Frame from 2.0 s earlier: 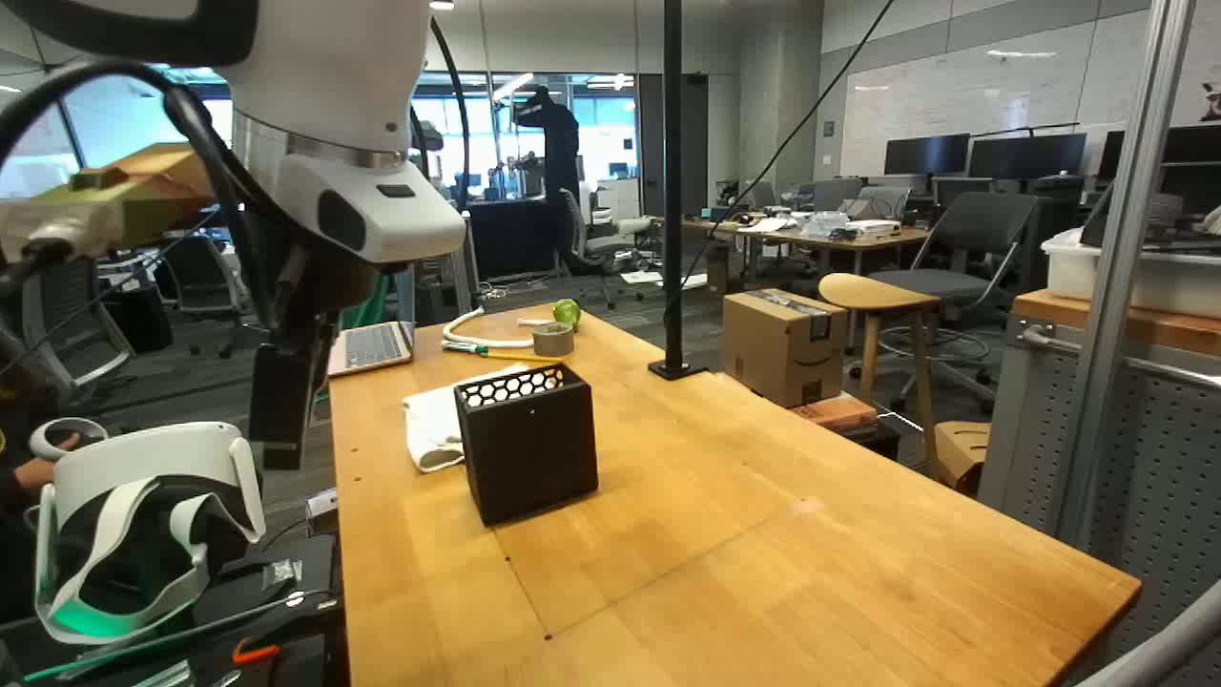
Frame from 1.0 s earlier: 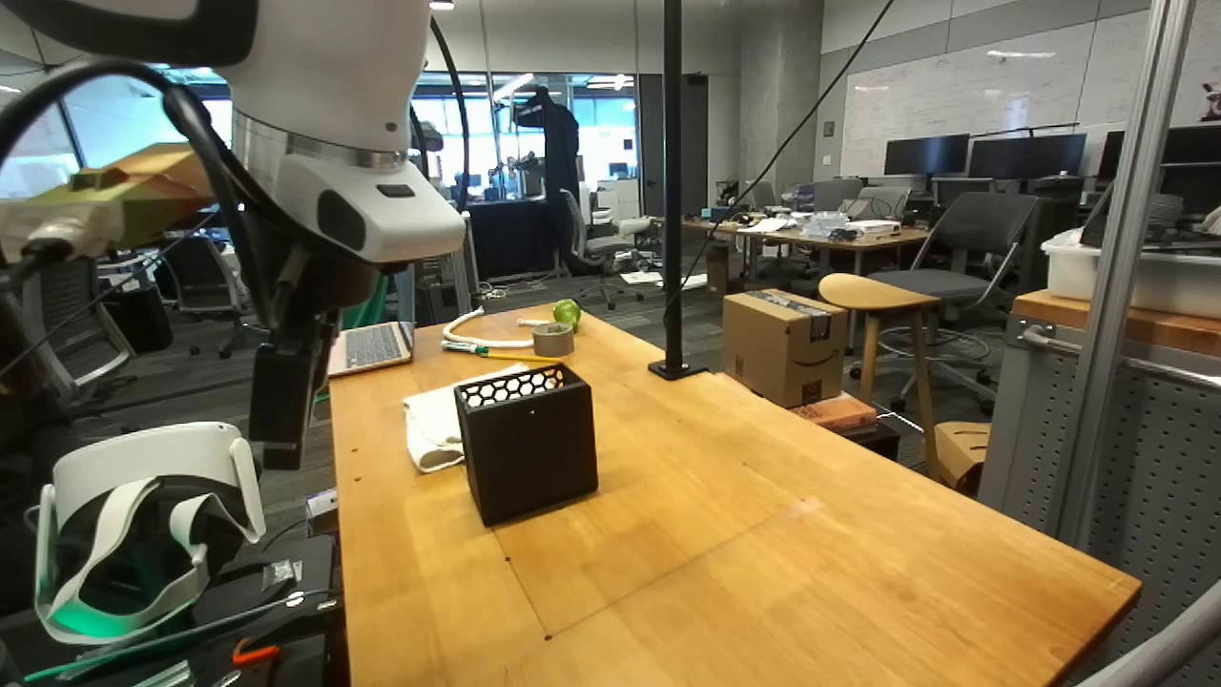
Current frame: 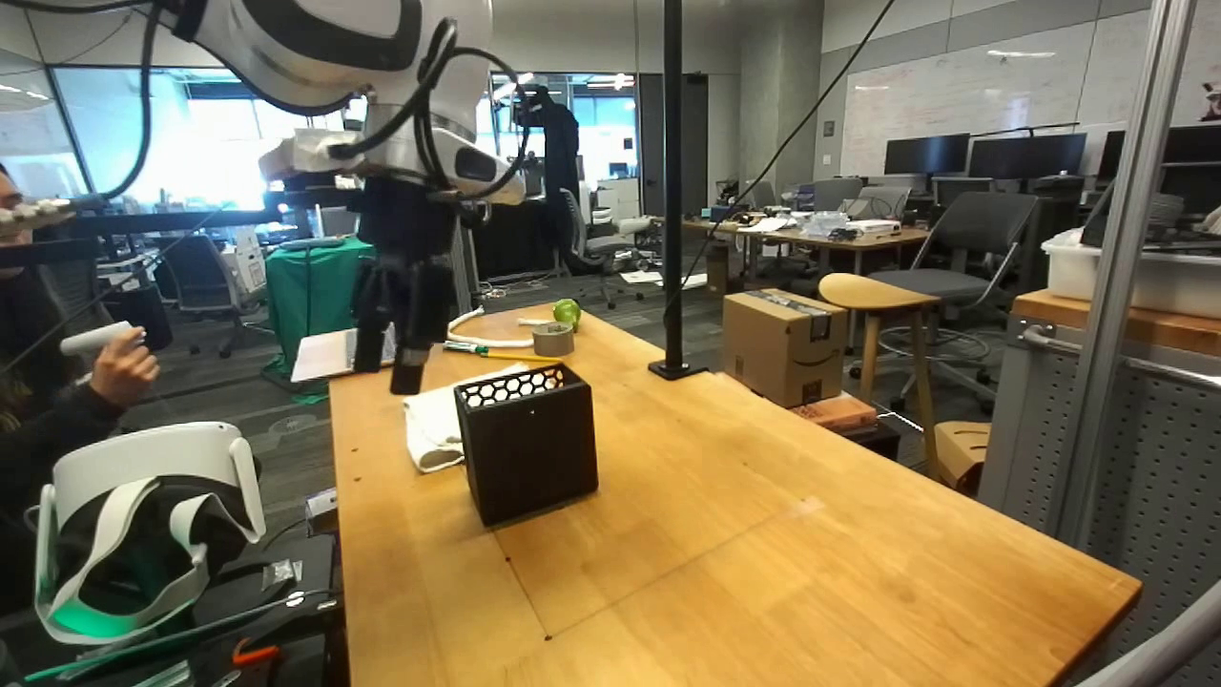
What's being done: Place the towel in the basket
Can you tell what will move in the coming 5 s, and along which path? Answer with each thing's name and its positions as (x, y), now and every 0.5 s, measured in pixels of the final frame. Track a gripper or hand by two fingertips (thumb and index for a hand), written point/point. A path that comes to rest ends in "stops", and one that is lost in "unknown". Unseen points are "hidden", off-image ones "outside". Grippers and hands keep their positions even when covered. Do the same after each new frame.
white towel: (464, 416) (464, 416) (464, 416) (464, 416) (464, 416) (464, 416) (464, 416) (467, 417) (479, 421) (491, 405) (504, 366)
white VR controller: (99, 340) (115, 320) (105, 319) (20, 375) (32, 393) (34, 416) (21, 435) (13, 450) (17, 462) (19, 468) hidden
human hand on the left: (128, 338)/(145, 330) (134, 321)/(152, 305) (122, 321)/(139, 302) (14, 376)/(40, 377) (32, 403)/(69, 401) (32, 433)/(76, 431) (21, 448)/(60, 445) (14, 462)/(48, 459) (15, 476)/(50, 472) (15, 483)/(52, 479) outside
gripper: (402, 396)/(366, 375) (504, 294)/(444, 306) (536, 267)/(475, 287) (545, 264)/(484, 286) (542, 278)/(481, 298) (538, 327)/(482, 344) (504, 370)/(452, 383) (499, 395)/(447, 407) (520, 406)/(479, 418) (518, 414)/(506, 417) (528, 373)/(518, 376)

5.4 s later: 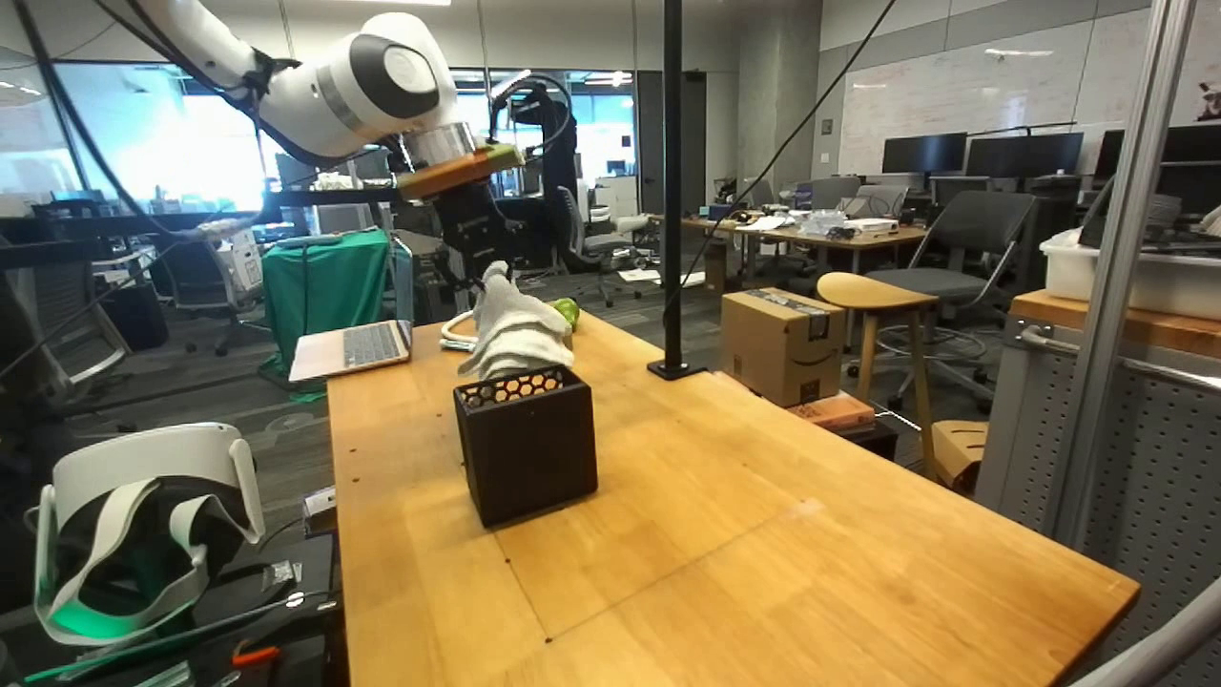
white towel: (515, 334) (475, 329) (498, 372) (509, 405) (491, 408) (468, 415) (485, 418) (514, 410) (523, 396) stops
black basket: (528, 445) (528, 445) (528, 445) (528, 445) (507, 445) (487, 447) (500, 444) (524, 435) (534, 429) stops
gripper: (511, 299)/(501, 304) (485, 280)/(473, 285) (513, 320)/(500, 325) (549, 363)/(536, 368) (509, 379)/(496, 382) (478, 384)/(464, 386) (487, 422)/(474, 424) (516, 415)/(496, 418) (550, 349)/(494, 362) (547, 304)/(483, 321) (538, 319)/(513, 326)

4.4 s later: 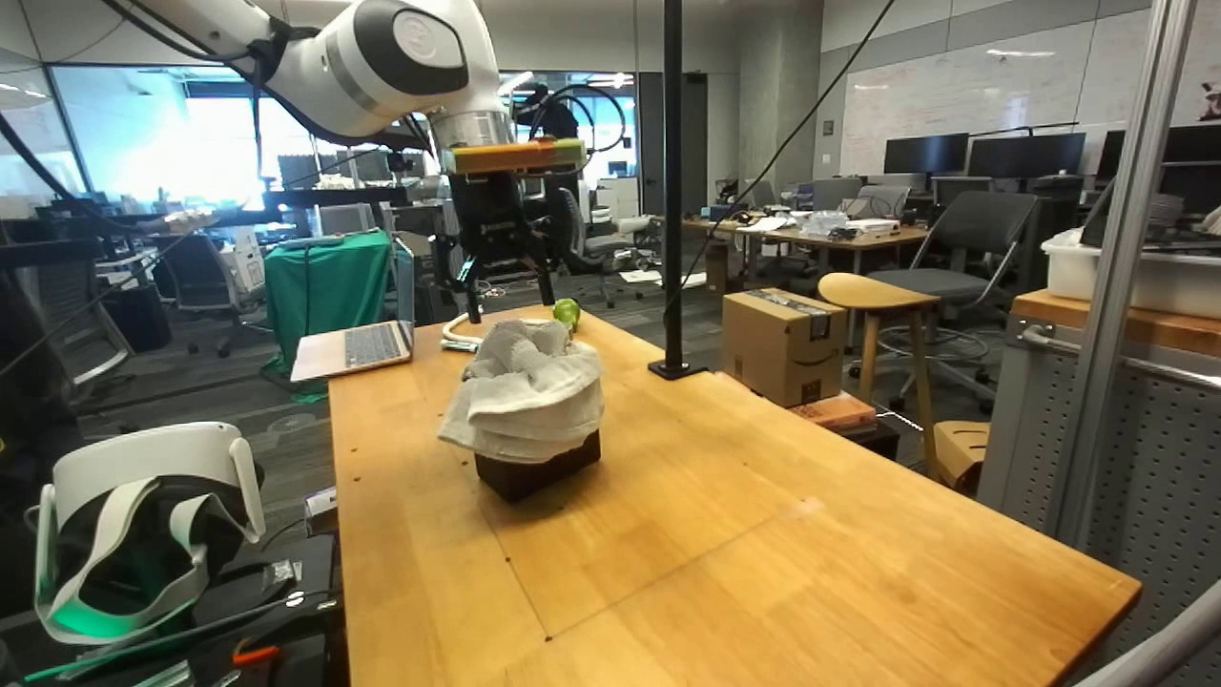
white VR controller: hidden hidden (4, 473) (2, 509) (6, 555) (5, 496) (4, 438) hidden hidden hidden hidden
human hand on the left: outside outside (2, 490)/(17, 494) outside (4, 578)/(21, 582) outside outside outside outside outside outside
gripper: (548, 305)/(481, 322) (540, 315)/(507, 324) (538, 343)/(536, 344) (531, 376)/(528, 376) (539, 409)/(536, 410) (543, 410)/(539, 411) (561, 385)/(535, 393) (561, 330)/(501, 349) (546, 321)/(507, 334) (523, 344)/(520, 345) (527, 362)/(524, 363)

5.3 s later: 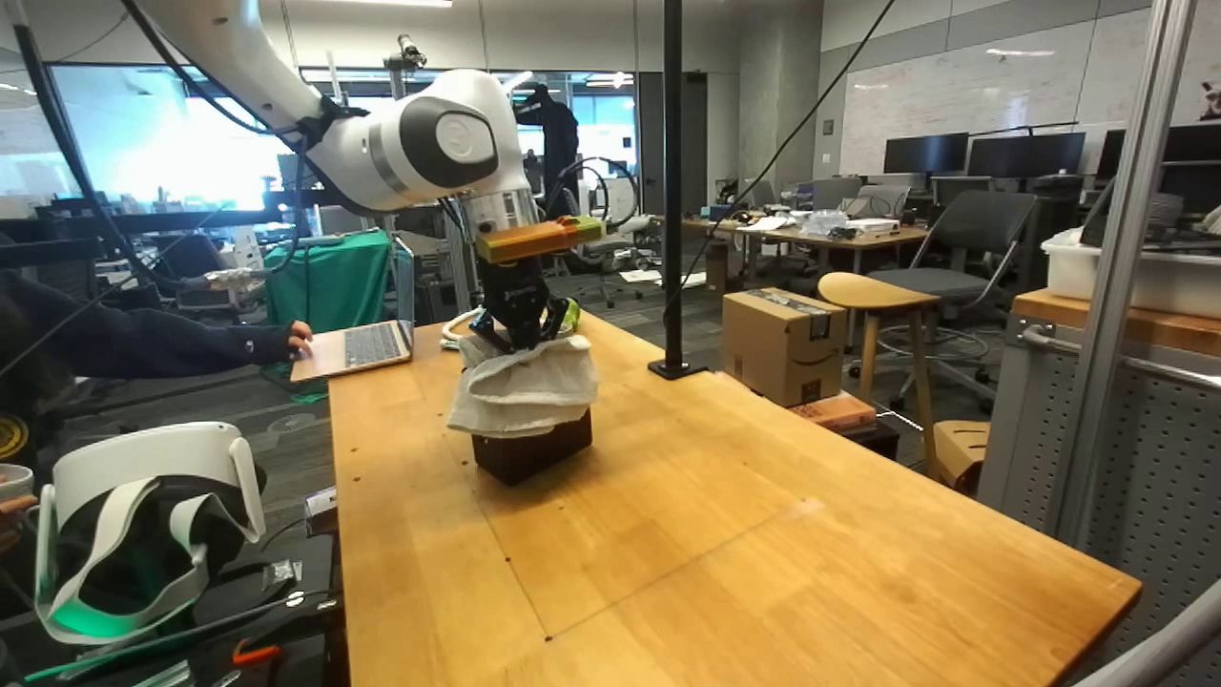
white towel: (523, 385) (527, 385) (532, 385) (542, 384) (555, 382) stops
black basket: (530, 412) (533, 412) (538, 412) (545, 412) (557, 411) stops
white VR controller: (10, 485) (13, 495) (15, 500) (17, 509) (16, 541) hidden hidden hidden hidden (6, 458) (9, 489)
human hand on the left: (6, 502)/(32, 498) (10, 516)/(38, 509) (11, 527)/(36, 525) (13, 525)/(36, 538) (11, 565)/(35, 574) outside outside outside outside (6, 473)/(32, 467) (10, 510)/(38, 502)
gripper: (538, 378)/(535, 380) (547, 391)/(544, 393) (552, 393)/(549, 394) (560, 393)/(557, 395) (569, 395)/(566, 396) (585, 397)/(582, 398) (587, 385)/(584, 387) (563, 308)/(533, 320) (541, 299)/(540, 300) (568, 318)/(564, 320) (579, 347)/(576, 349)

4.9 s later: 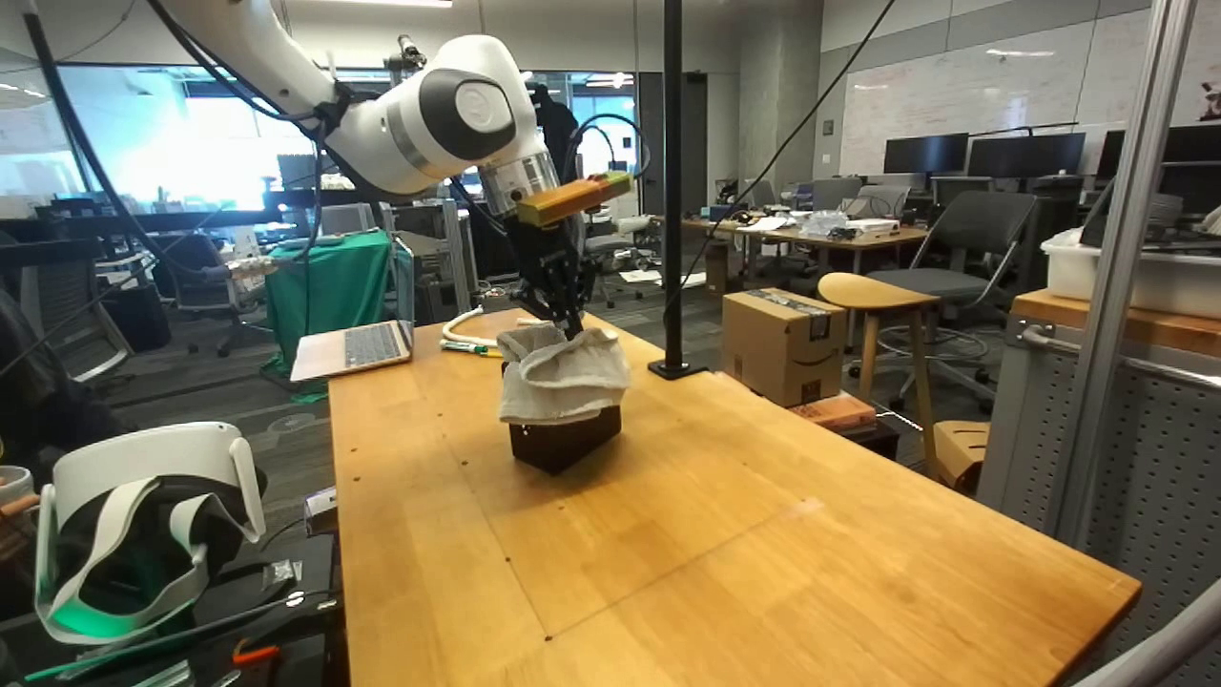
white VR controller: (8, 485) (13, 537) (15, 554) (10, 470) (4, 403) hidden hidden hidden (11, 450) (9, 457) (7, 463)
human hand on the left: (10, 506)/(38, 498) (10, 558)/(35, 560) (10, 576)/(34, 585) outside outside outside outside outside (9, 460)/(35, 460) (7, 467)/(30, 468) (5, 474)/(26, 476)
gripper: (580, 340)/(577, 342) (572, 387)/(569, 389) (581, 406)/(577, 407) (586, 404)/(582, 405) (557, 362)/(553, 363) (531, 313)/(527, 315) (529, 324)/(525, 325) (538, 348)/(535, 350) (555, 351)/(552, 352) (550, 338)/(545, 339) (540, 329)/(535, 331)

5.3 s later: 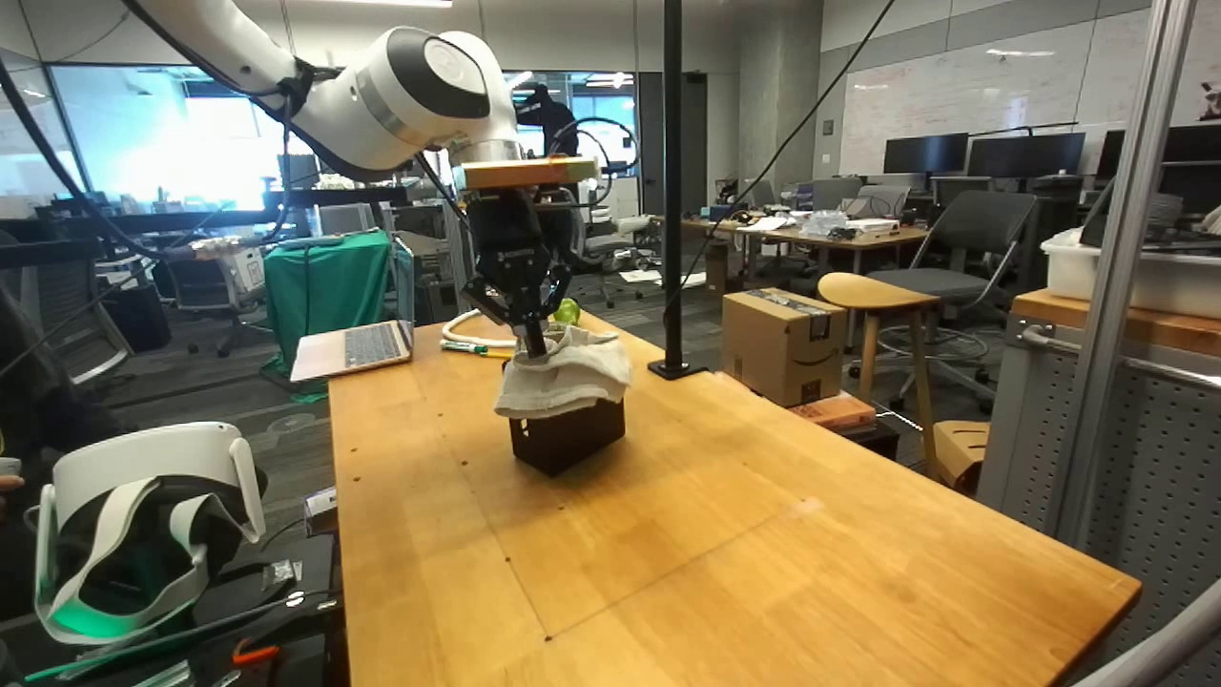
white VR controller: (6, 468) (28, 430) (23, 464) (17, 522) (18, 557) (18, 519) (14, 423) hidden hidden hidden (17, 462)
human hand on the left: (4, 479)/(23, 481) (32, 442)/(75, 433) (22, 477)/(56, 476) (13, 540)/(36, 553) (10, 586)/(35, 590) (11, 540)/(38, 545) (11, 432)/(41, 435) outside outside outside (15, 475)/(50, 473)
gripper: (542, 354)/(538, 355) (552, 357)/(548, 358) (556, 355)/(553, 356) (579, 364)/(575, 366) (584, 406)/(581, 407) (581, 406)/(578, 407) (571, 389)/(567, 390) (550, 338)/(546, 339) (550, 317)/(546, 318) (559, 336)/(555, 337) (568, 353)/(565, 354)

